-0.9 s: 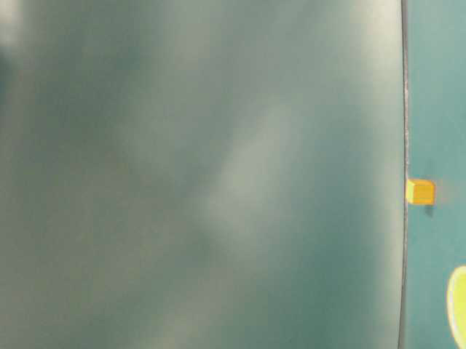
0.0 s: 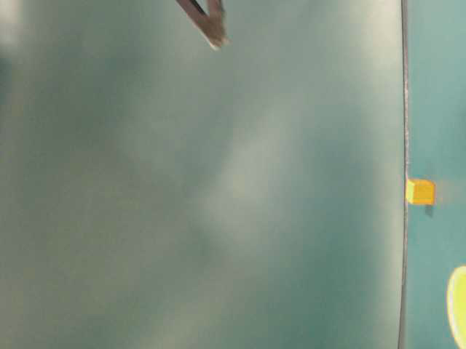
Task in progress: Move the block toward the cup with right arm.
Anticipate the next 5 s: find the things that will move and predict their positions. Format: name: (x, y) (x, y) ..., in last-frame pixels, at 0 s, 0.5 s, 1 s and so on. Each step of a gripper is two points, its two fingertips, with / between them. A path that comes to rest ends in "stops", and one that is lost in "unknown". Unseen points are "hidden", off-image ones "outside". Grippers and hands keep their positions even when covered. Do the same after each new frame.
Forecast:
orange block: (421, 192) (421, 192) (421, 192) (421, 192) (421, 192) (421, 192) (421, 192) (418, 198) (403, 227) (388, 255) (371, 286)
robot's right gripper: (212, 46)/(215, 45) (286, 143)/(282, 126) (341, 201)/(329, 173) (372, 192)/(357, 163) (400, 206)/(376, 180) (411, 208)/(386, 182) (428, 208)/(403, 185) (419, 209)/(400, 190) (399, 243)/(378, 224) (388, 276)/(364, 258) (402, 308)/(372, 290)

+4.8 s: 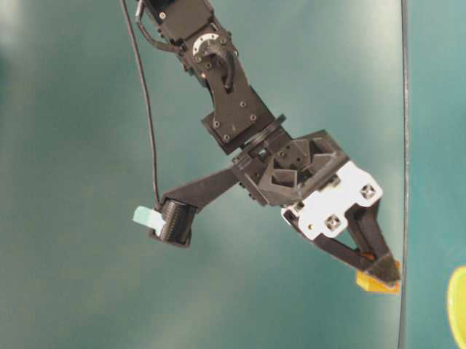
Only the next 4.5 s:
orange block: (379, 273) (357, 308) (340, 328) (354, 319) (359, 314) (356, 310) stops
robot's right gripper: (395, 293)/(367, 276) (383, 337)/(354, 316) outside/(327, 333) (372, 345)/(345, 322) (377, 339)/(349, 317) (370, 333)/(345, 310) stops

